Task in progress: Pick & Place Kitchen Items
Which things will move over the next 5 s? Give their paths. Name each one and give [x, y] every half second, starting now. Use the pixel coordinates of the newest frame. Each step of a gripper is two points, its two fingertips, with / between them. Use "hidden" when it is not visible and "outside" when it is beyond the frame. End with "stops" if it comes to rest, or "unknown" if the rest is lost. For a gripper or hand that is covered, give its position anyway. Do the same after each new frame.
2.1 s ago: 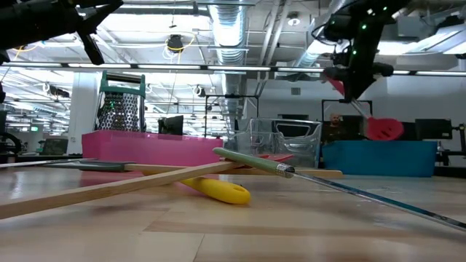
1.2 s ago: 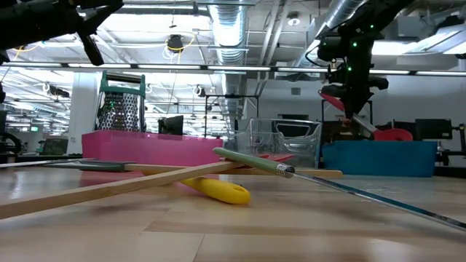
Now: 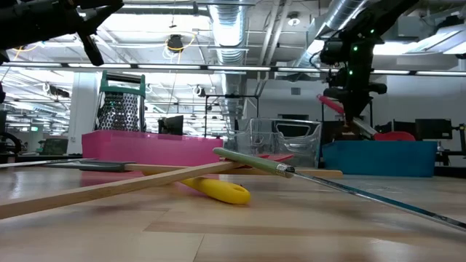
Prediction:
red spoon with metal shaft: [368, 124] [362, 136] [358, 146] [364, 153] [368, 156] stops
robot's left gripper: [122, 2]/[122, 2] [122, 2]/[122, 2] [123, 3]/[123, 3] [123, 3]/[123, 3] [123, 3]/[123, 3] [123, 3]/[122, 2] [123, 3]/[122, 2] [124, 6]/outside [124, 4]/outside outside [123, 0]/outside
robot's right gripper: [349, 122]/[353, 121] [343, 140]/[346, 139] [343, 144]/[346, 143] [342, 144]/[346, 143] [339, 139]/[347, 138] [327, 78]/[337, 82] [334, 34]/[342, 47] [335, 21]/[348, 46] [365, 13]/[374, 47] outside/[359, 36] [365, 19]/[369, 50]

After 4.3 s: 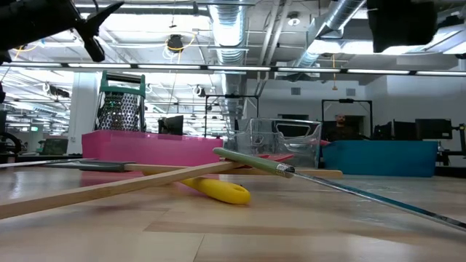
long knife with olive green handle: [338, 187] [338, 187] [338, 187] [338, 187] [338, 187] [338, 187] [338, 187] [339, 187] [341, 186] [345, 140] [348, 81]
robot's left gripper: [122, 1]/outside [123, 0]/outside outside outside outside outside outside outside outside stops
robot's right gripper: [368, 12]/[375, 52] outside/[363, 35] [331, 58]/[345, 89] [272, 119]/[304, 136] [268, 135]/[306, 153] [256, 134]/[298, 152] [269, 184]/[310, 189] [286, 191]/[309, 192] [295, 191]/[305, 192] [292, 161]/[304, 165] [271, 53]/[282, 62]

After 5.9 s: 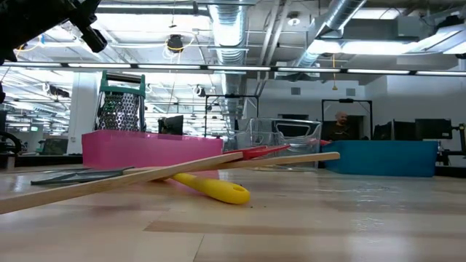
long knife with olive green handle: hidden hidden hidden hidden [251, 83] [255, 118] [258, 125] [261, 130] [262, 136] [265, 147] [267, 156]
robot's left gripper: outside outside outside stops
robot's right gripper: outside outside outside [250, 16]/[251, 20] [248, 89]/[251, 91] [249, 121]/[252, 122] [251, 124]/[254, 125] [253, 132]/[256, 132] [253, 131]/[256, 132] [257, 143]/[261, 143] [258, 146]/[264, 147]

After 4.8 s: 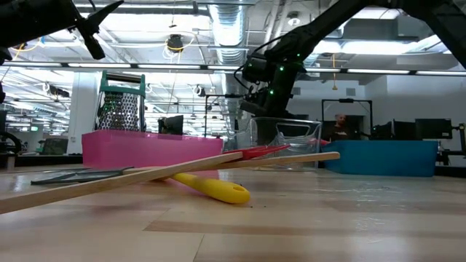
robot's left gripper: outside outside outside outside [31, 68]/[35, 53] outside outside outside outside outside [47, 42]/[47, 41]
robot's right gripper: [259, 146]/[263, 147] [252, 131]/[262, 134] [251, 49]/[261, 58] outside/[291, 6] outside/[296, 1] outside/[293, 9] outside/[296, 3] outside outside outside outside

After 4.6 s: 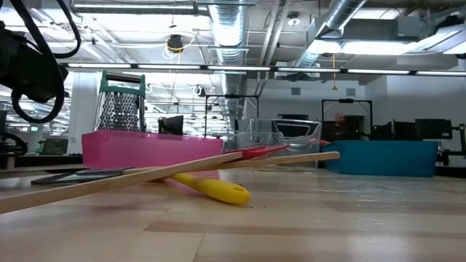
robot's left gripper: outside [70, 6]/[70, 5] outside outside outside outside outside outside outside outside outside

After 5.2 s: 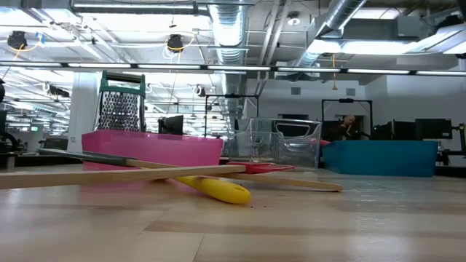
knife with pale green handle: hidden hidden [242, 24] [252, 75] [260, 113] [265, 128] [269, 138] [269, 142] [269, 146] [270, 153] [271, 160]
robot's right gripper: outside outside [246, 38]/[247, 39] [266, 121]/[267, 121] [264, 120]/[265, 120] [264, 133]/[265, 133] [267, 143]/[268, 144] [267, 146]/[268, 146] [267, 146]/[269, 147] [273, 155]/[275, 155] [268, 154]/[273, 155]

